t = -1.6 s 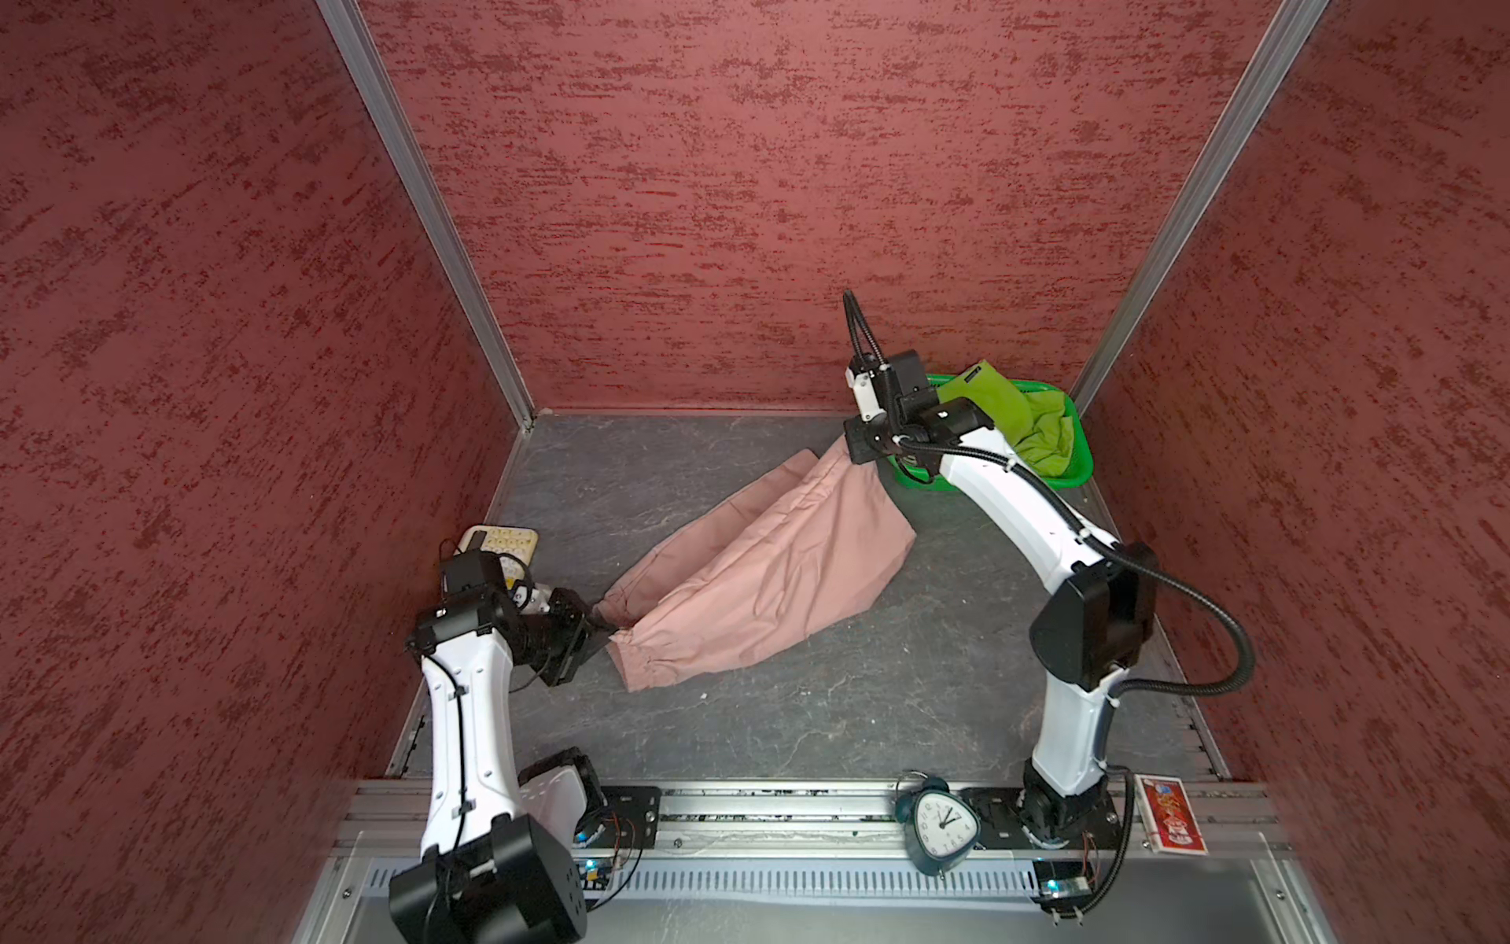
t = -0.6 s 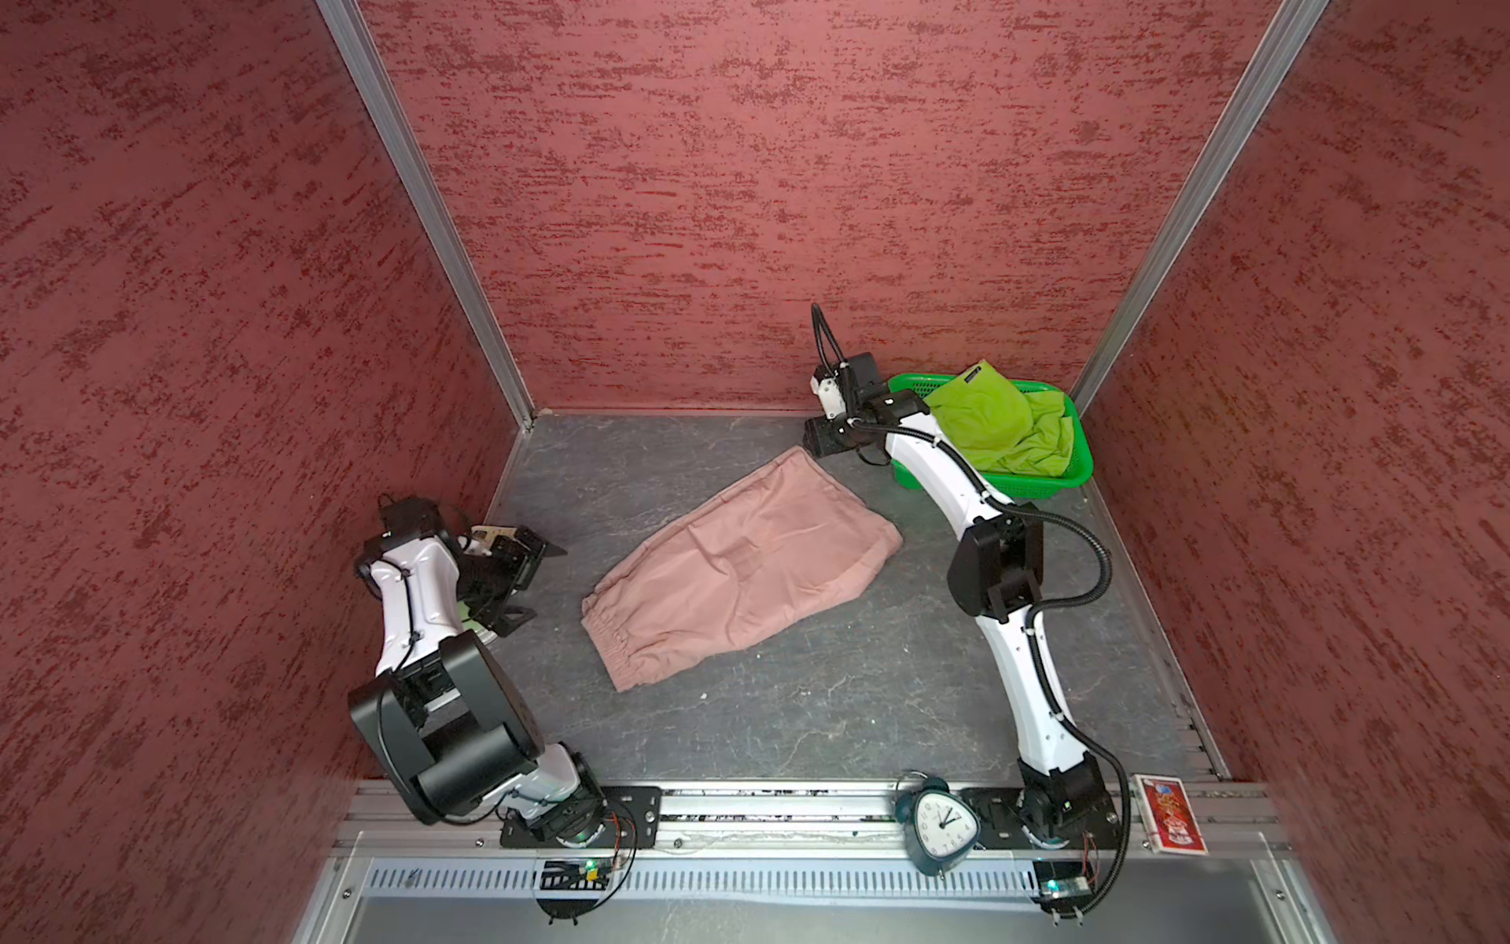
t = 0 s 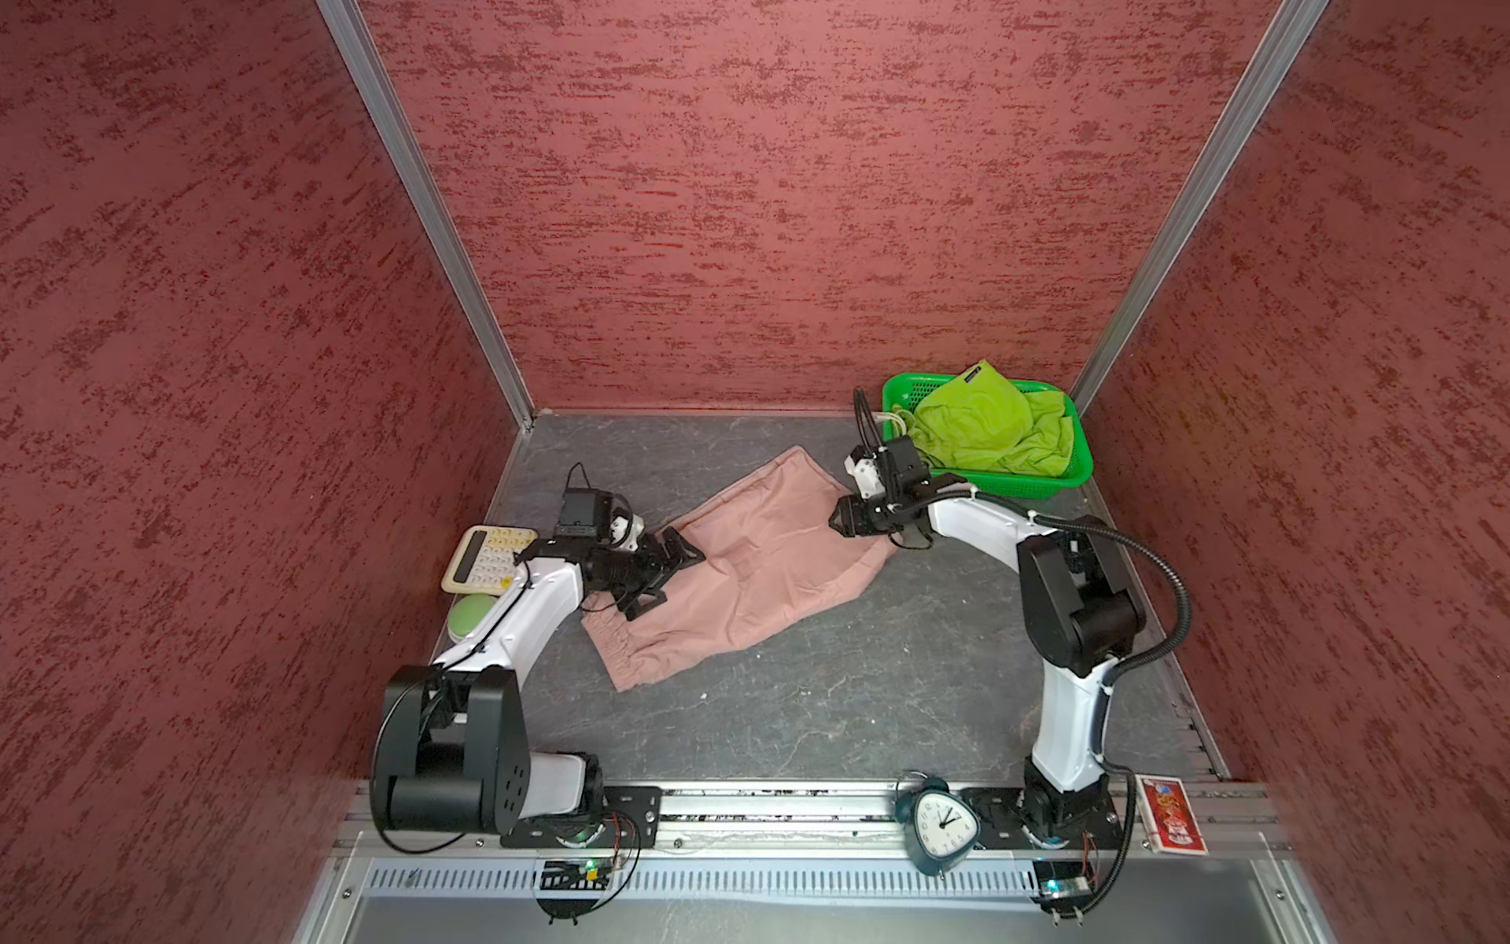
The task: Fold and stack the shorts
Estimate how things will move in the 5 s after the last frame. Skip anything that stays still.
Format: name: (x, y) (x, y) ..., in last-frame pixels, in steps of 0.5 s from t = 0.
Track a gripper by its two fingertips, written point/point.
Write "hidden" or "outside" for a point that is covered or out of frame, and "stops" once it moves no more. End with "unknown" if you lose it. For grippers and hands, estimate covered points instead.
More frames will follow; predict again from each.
pink shorts: (743, 566) (743, 566) (743, 566) (745, 567) (755, 569) (770, 573) (802, 578) stops
robot's left gripper: (667, 595)/(704, 558) (668, 605)/(712, 576) (657, 547)/(704, 524) (643, 557)/(689, 531) (632, 561)/(677, 532) (647, 563)/(691, 538) (626, 519)/(672, 497) (531, 531)/(593, 509) (507, 568)/(574, 536) (497, 564)/(558, 526) (501, 557)/(550, 515)
robot's right gripper: (833, 521)/(856, 520) (882, 564)/(909, 570) (884, 544)/(919, 555) (880, 550)/(911, 571) (880, 540)/(893, 553) (932, 573)/(932, 574) (975, 547)/(1006, 574) (758, 582)/(797, 555) (673, 679)/(695, 620) (653, 673)/(666, 616) (655, 640)/(658, 631)

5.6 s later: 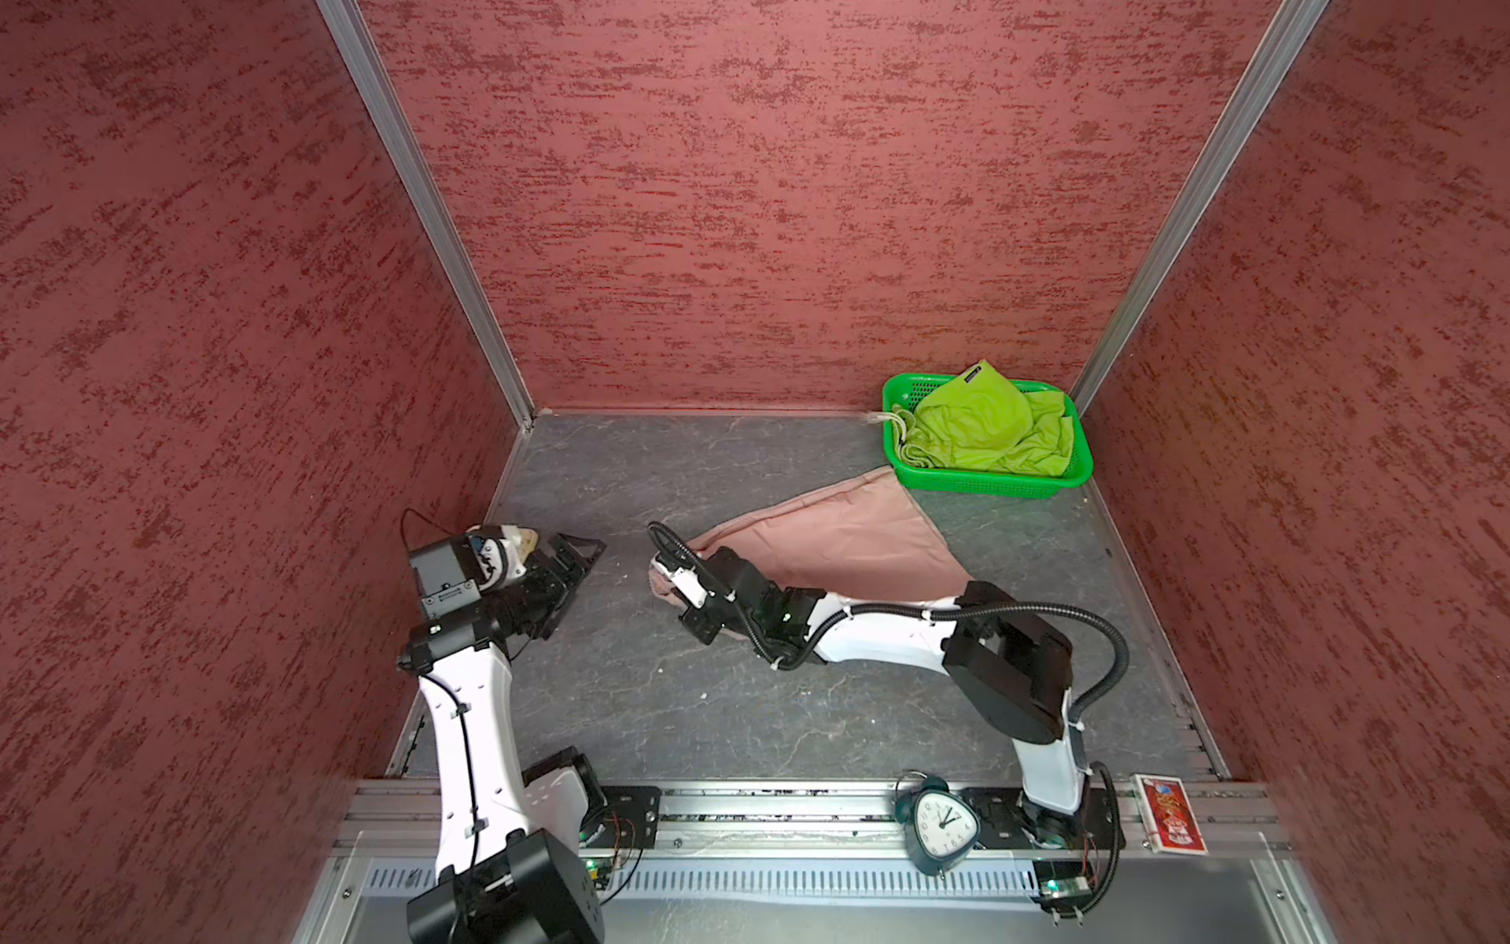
pink shorts: (821, 559) (821, 559) (821, 559) (818, 561) (792, 568) (764, 568) (753, 579) (753, 583) (751, 583) (747, 581) (731, 571)
robot's left gripper: (576, 591)/(603, 545) (645, 627)/(662, 579) (662, 617)/(680, 573) (672, 606)/(687, 578) (676, 577)/(678, 574) (652, 528)/(655, 526) (646, 529)/(649, 527) (644, 524)/(648, 522) (648, 521)/(652, 519) (645, 516)/(648, 514) (635, 512)/(638, 510)
robot's right gripper: (674, 592)/(676, 590) (676, 596)/(678, 593) (675, 597)/(677, 595) (666, 612)/(671, 605) (711, 576)/(737, 549) (753, 640)/(758, 635) (691, 645)/(702, 636) (693, 586)/(694, 585) (698, 584)/(700, 583) (710, 524)/(710, 524) (690, 527)/(703, 525)

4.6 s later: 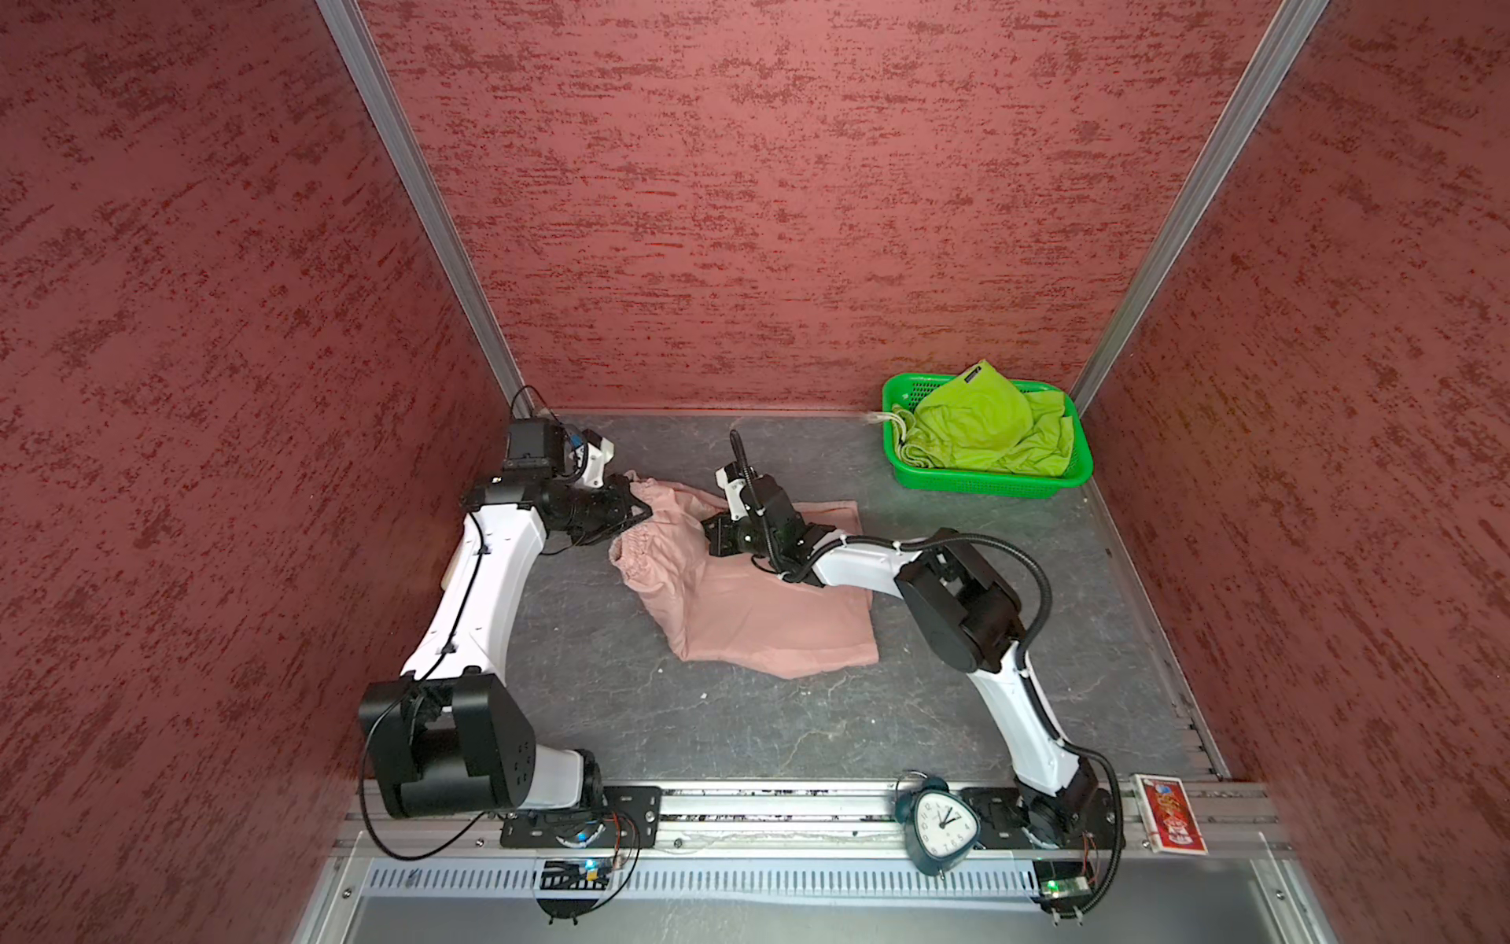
pink shorts: (746, 581) (727, 569) (713, 562) (707, 558) (715, 559) (728, 564) (743, 571) (754, 573) stops
robot's left gripper: (646, 514)/(649, 513) (625, 510)/(628, 508) (618, 503)/(621, 501) (616, 495)/(619, 494) (637, 497)/(641, 496) (653, 495)/(656, 494) (730, 513)/(734, 512) (748, 533)/(799, 518) (676, 522)/(725, 502) (703, 600)/(744, 575) (703, 610)/(744, 584)
robot's right gripper: (702, 524)/(702, 524) (698, 533)/(714, 530) (677, 617)/(678, 616) (658, 640)/(664, 636) (780, 576)/(806, 570) (826, 616)/(833, 615) (810, 614)/(820, 612) (829, 615)/(862, 610) (783, 570)/(802, 564) (815, 632)/(844, 626) (808, 654)/(839, 645)

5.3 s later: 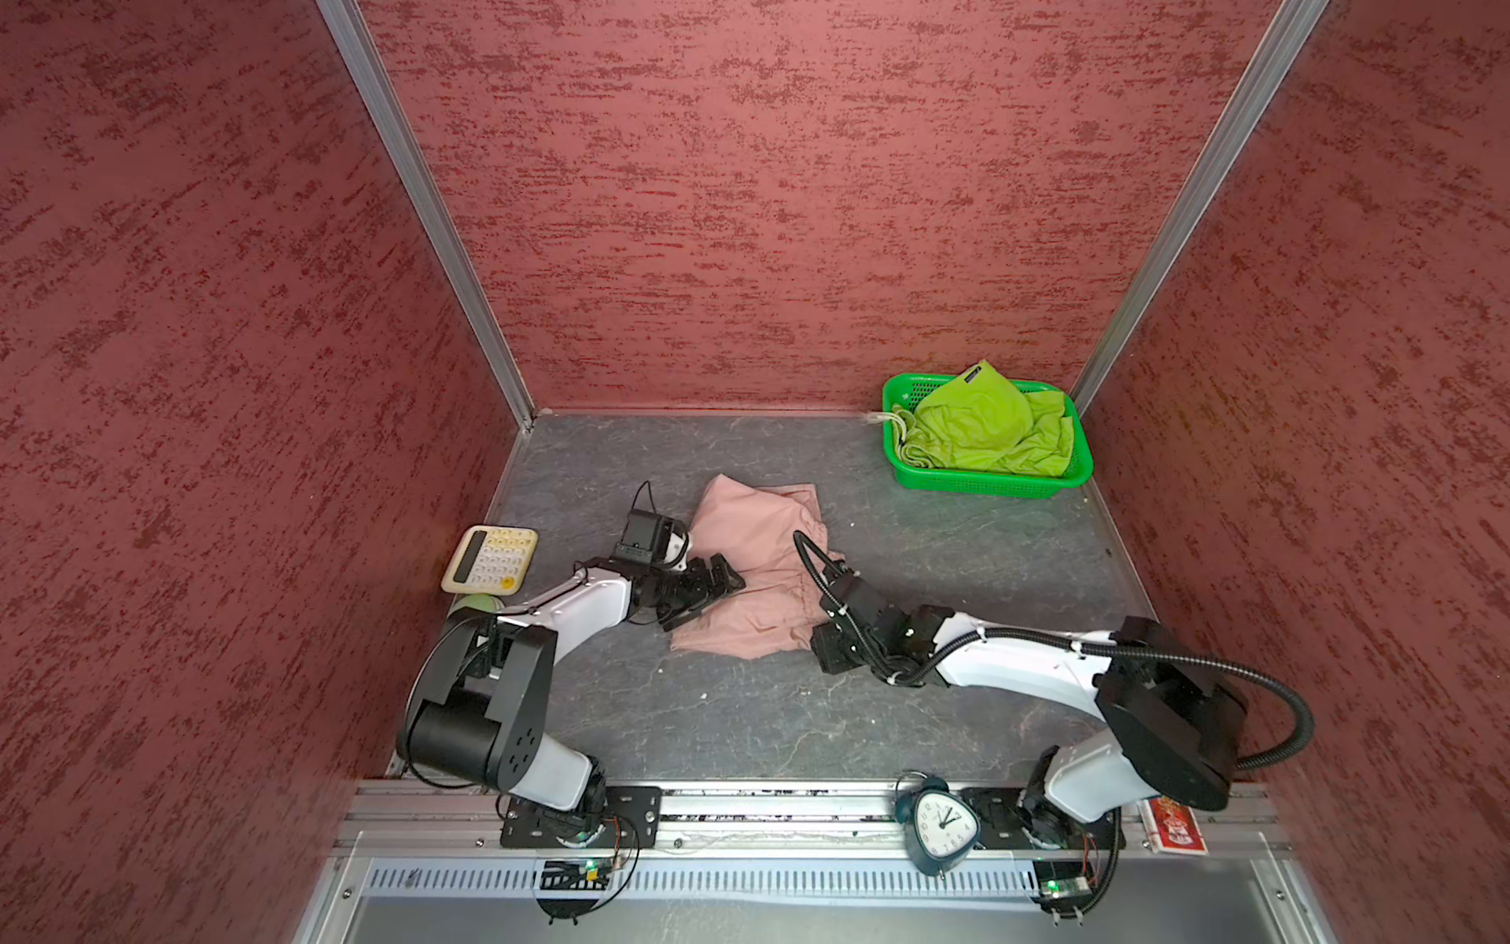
pink shorts: (755, 569) (760, 575) (765, 581) (767, 583) (767, 586) (762, 584) (722, 554) (683, 525) (675, 517) (672, 514) (646, 498)
robot's left gripper: (702, 610)/(743, 585) (699, 610)/(740, 585) (696, 612)/(737, 586) (721, 538)/(764, 523) (730, 547)/(771, 531) (704, 495)/(748, 482) (624, 511)/(677, 497) (585, 544)/(640, 521) (679, 538)/(733, 542) (691, 542)/(741, 556) (648, 514)/(698, 520)
robot's right gripper: (813, 645)/(840, 636) (821, 640)/(822, 640) (833, 661)/(864, 658) (819, 573)/(836, 571) (819, 594)/(829, 594) (799, 586)/(832, 577) (784, 640)/(821, 621) (686, 560)/(722, 544) (832, 514)/(873, 507) (881, 537)/(924, 535) (890, 523)/(936, 524)

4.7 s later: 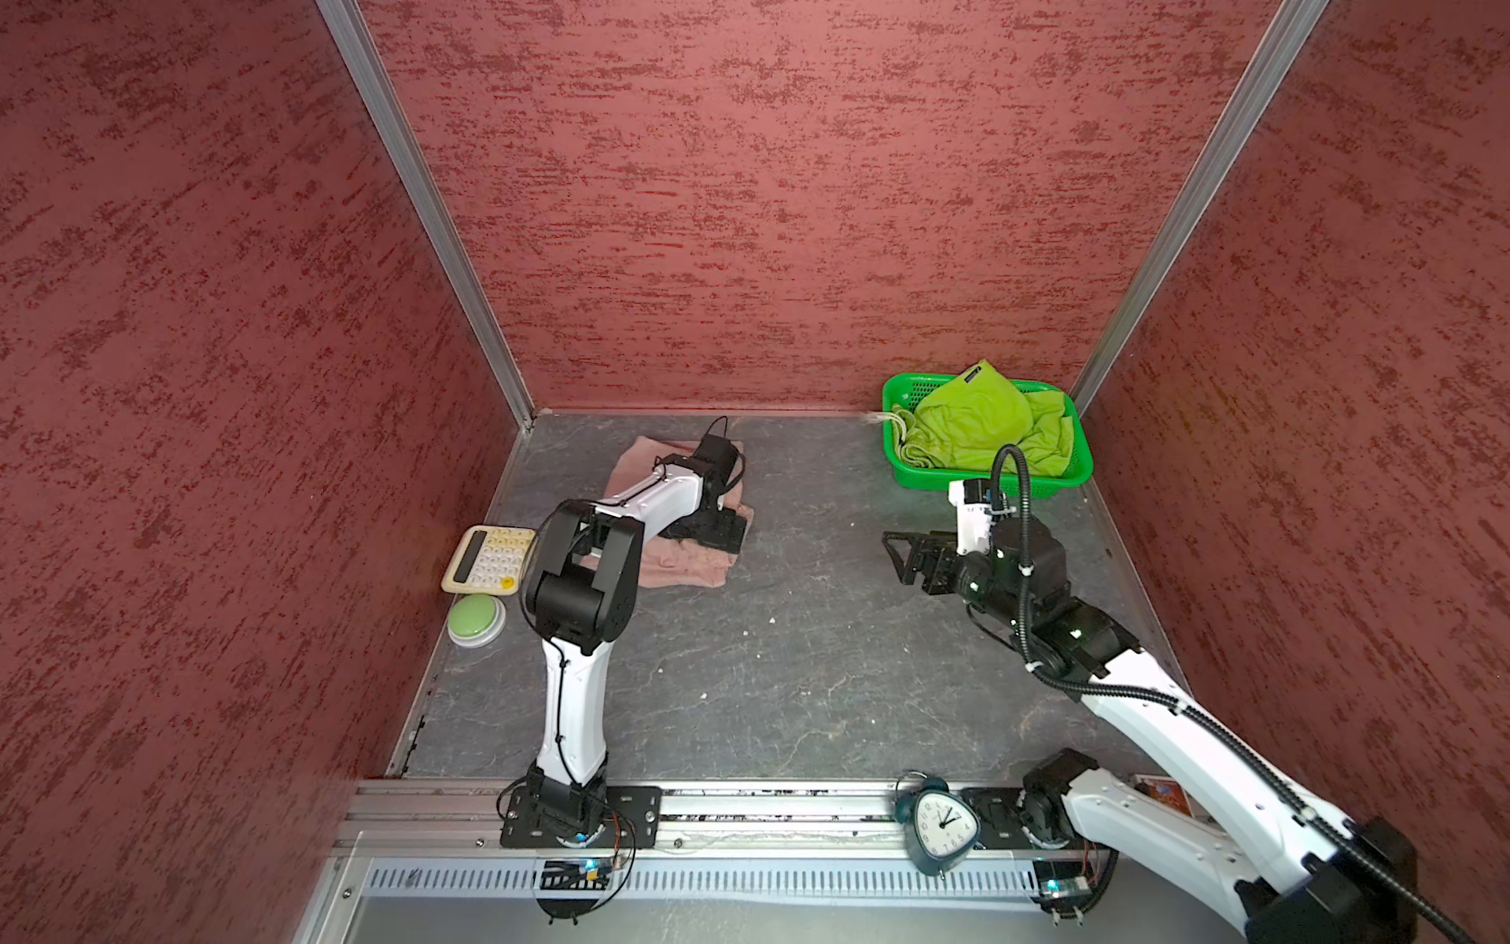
pink shorts: (668, 512) (626, 487) stops
lime green shorts: (989, 425) (989, 425) (989, 425) (989, 425) (989, 425) (987, 423) (978, 413) (933, 371) (836, 388) (815, 513) (821, 517)
robot's left gripper: (679, 534)/(729, 546) (634, 499)/(683, 506) (639, 443)/(694, 443) (636, 505)/(690, 496) (631, 509)/(684, 497) (629, 510)/(682, 496) (640, 518)/(690, 506) (645, 512)/(694, 501) (636, 489)/(689, 485) (652, 496)/(702, 499) (745, 568)/(789, 579)
robot's right gripper: (884, 536)/(929, 536) (896, 501)/(943, 505) (928, 418)/(982, 425) (931, 438)/(980, 440) (923, 441)/(966, 442) (946, 437)/(948, 437) (988, 321)/(990, 321) (977, 228)/(980, 228) (905, 220)/(908, 219) (790, 406)/(792, 405) (777, 413)/(779, 412)

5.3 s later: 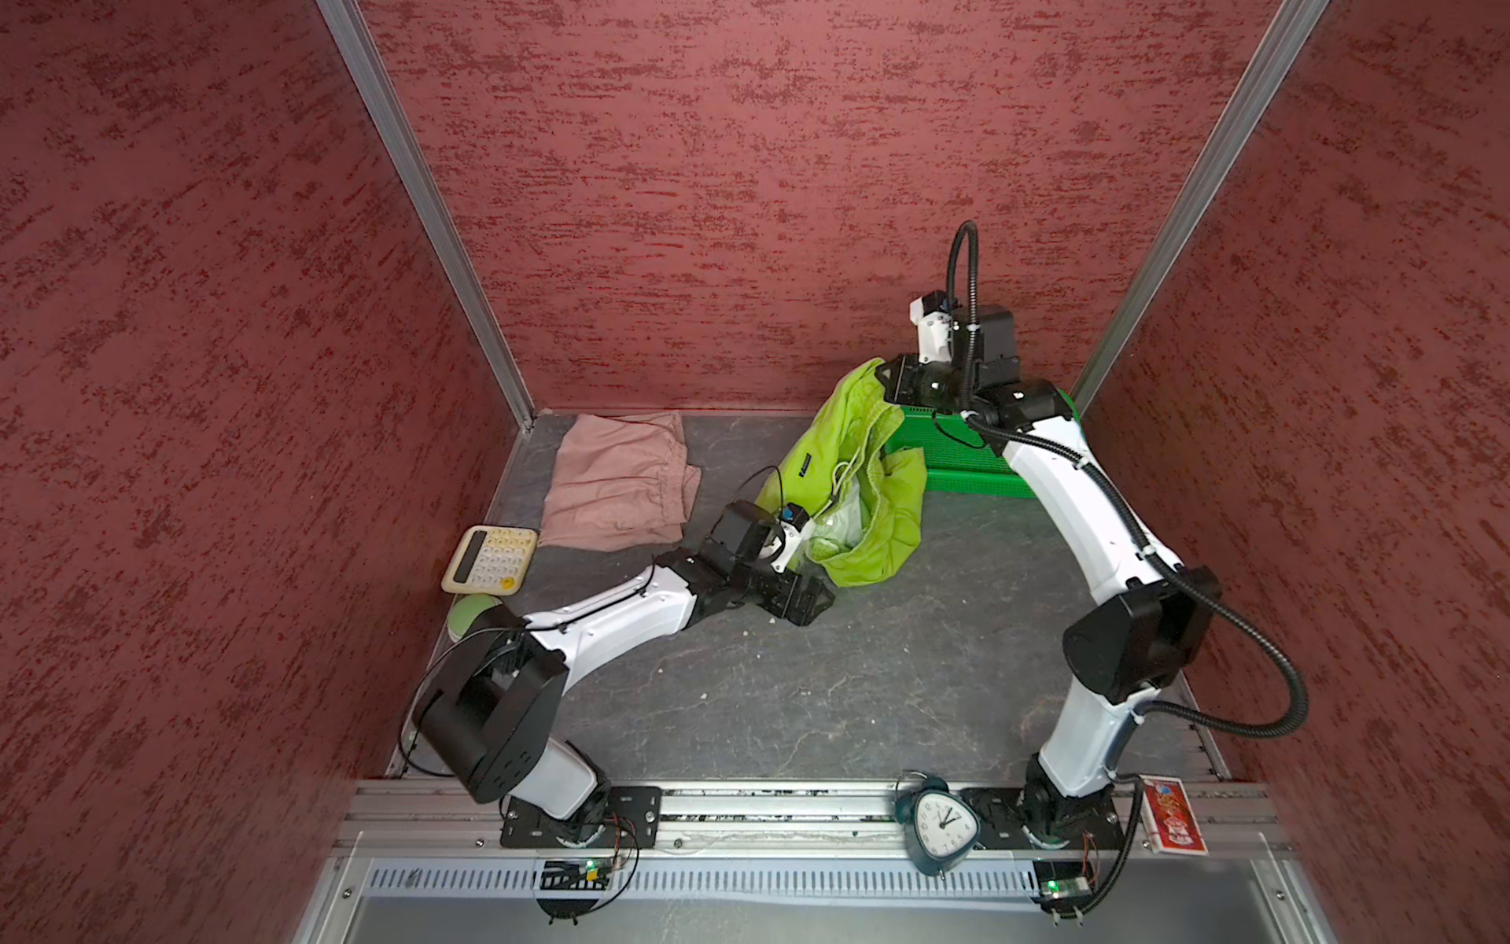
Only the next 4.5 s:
lime green shorts: (847, 479) (839, 491) (834, 497) (843, 501) (827, 468) (791, 410) (814, 536) (811, 581) (807, 604) (807, 604)
robot's left gripper: (788, 576)/(831, 600) (816, 558)/(860, 592) (812, 539)/(852, 577) (828, 552)/(829, 553) (709, 386)/(711, 387) (686, 330)/(688, 331) (702, 533)/(722, 545) (655, 544)/(722, 563) (680, 551)/(741, 567) (686, 562)/(744, 577)
robot's right gripper: (876, 371)/(878, 372) (878, 405)/(879, 405) (877, 413)/(879, 414) (896, 410)/(898, 410) (869, 302)/(871, 302) (898, 291)/(900, 290) (923, 527)/(934, 527) (935, 493)/(978, 503) (993, 424)/(1038, 436) (1010, 452)/(1051, 465)

